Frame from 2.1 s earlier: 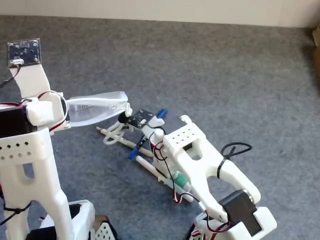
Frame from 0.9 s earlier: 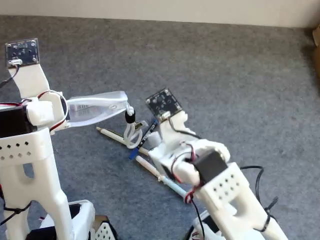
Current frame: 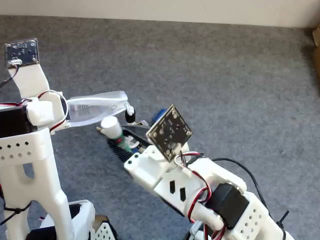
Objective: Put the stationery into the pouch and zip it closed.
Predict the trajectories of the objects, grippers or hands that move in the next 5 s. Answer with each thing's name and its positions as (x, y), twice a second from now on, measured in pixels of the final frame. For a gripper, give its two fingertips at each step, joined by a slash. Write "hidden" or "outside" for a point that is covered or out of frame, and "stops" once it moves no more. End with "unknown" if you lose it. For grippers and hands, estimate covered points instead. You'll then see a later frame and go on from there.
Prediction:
green glue stick with white cap: (117, 136) (92, 130) (87, 119) (84, 106) (85, 98) (90, 101) (91, 107) hidden hidden hidden hidden
left gripper: (63, 116)/(67, 113) (63, 116)/(67, 113) (63, 116)/(67, 113) (63, 116)/(67, 113) (64, 116)/(68, 114) (67, 117)/(71, 115) stops
right gripper: (107, 140)/(122, 130) (81, 134)/(98, 120) (78, 123)/(97, 109) (75, 109)/(92, 99) (76, 100)/(92, 91) (82, 104)/(95, 94) (83, 110)/(95, 99) (84, 112)/(97, 95) (91, 114)/(105, 96) (105, 128)/(118, 111) (120, 145)/(132, 128)

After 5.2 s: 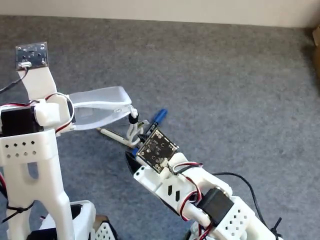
pastel pink and blue pen: hidden hidden (164, 179) hidden hidden hidden hidden hidden hidden hidden (139, 168)
right gripper: (126, 152)/(138, 135) (136, 154)/(148, 139) (139, 159)/(151, 145) (141, 164)/(153, 150) (142, 169)/(154, 156) (144, 173)/(155, 160) (146, 172)/(154, 163) (146, 172)/(151, 167) (141, 173)/(146, 168) (131, 167)/(138, 162) (123, 154)/(132, 147)

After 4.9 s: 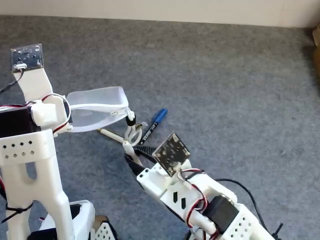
pastel pink and blue pen: (142, 170) (129, 162) (116, 155) (105, 146) (95, 130) (96, 110) (101, 109) (98, 119) (98, 107) (96, 107) (94, 107)
right gripper: (125, 154)/(133, 148) (117, 152)/(128, 144) (110, 150)/(122, 140) (100, 145)/(111, 135) (88, 130)/(96, 120) (86, 108)/(95, 100) (89, 104)/(98, 95) (87, 131)/(93, 122) (90, 132)/(98, 116) (96, 124)/(107, 110) (103, 116)/(116, 104)

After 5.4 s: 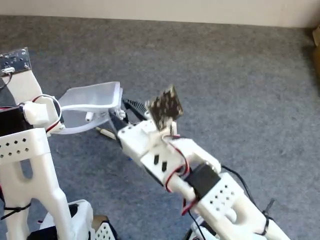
blue and black marker: (148, 134) (148, 134) (148, 134) (148, 134) (148, 134) (148, 134) (148, 134) (148, 133) (148, 134) (150, 135) (157, 135)
right gripper: (109, 109)/(123, 100) (132, 113)/(148, 110) (149, 116)/(167, 118) (151, 116)/(168, 120) (154, 117)/(170, 121) (153, 116)/(169, 120) (152, 114)/(167, 119) (152, 114)/(165, 120) (154, 115)/(163, 119) (156, 111)/(163, 113) (158, 107)/(166, 108)

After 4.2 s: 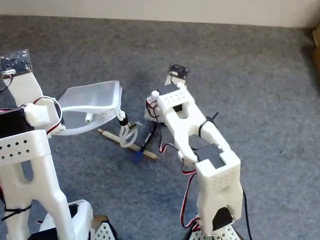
blue and black marker: (150, 136) (151, 134) (162, 136) (157, 149) (157, 152) (158, 150) (154, 136) (150, 122) (134, 112) (111, 112) (100, 119)
right gripper: (154, 115)/(162, 118) (157, 107)/(165, 110) (158, 106)/(167, 107) (149, 118)/(158, 117) (149, 121)/(158, 119) (150, 119)/(160, 118) (147, 109)/(158, 106) (145, 98)/(157, 95) (128, 90)/(141, 86) (105, 93)/(119, 86) (94, 104)/(108, 97)

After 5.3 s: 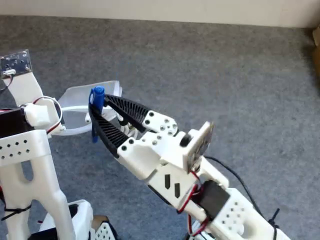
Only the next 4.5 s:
blue and black marker: (97, 115) (98, 114) (92, 112) (88, 112) (86, 111) (85, 110) stops
right gripper: (90, 104)/(105, 97) (93, 109)/(109, 102) (83, 108)/(95, 100) (77, 109)/(86, 102) (74, 126)/(84, 110) (76, 139)/(86, 118) (83, 144)/(94, 122) (93, 152)/(104, 131) (102, 165)/(112, 146) (102, 177)/(111, 158)

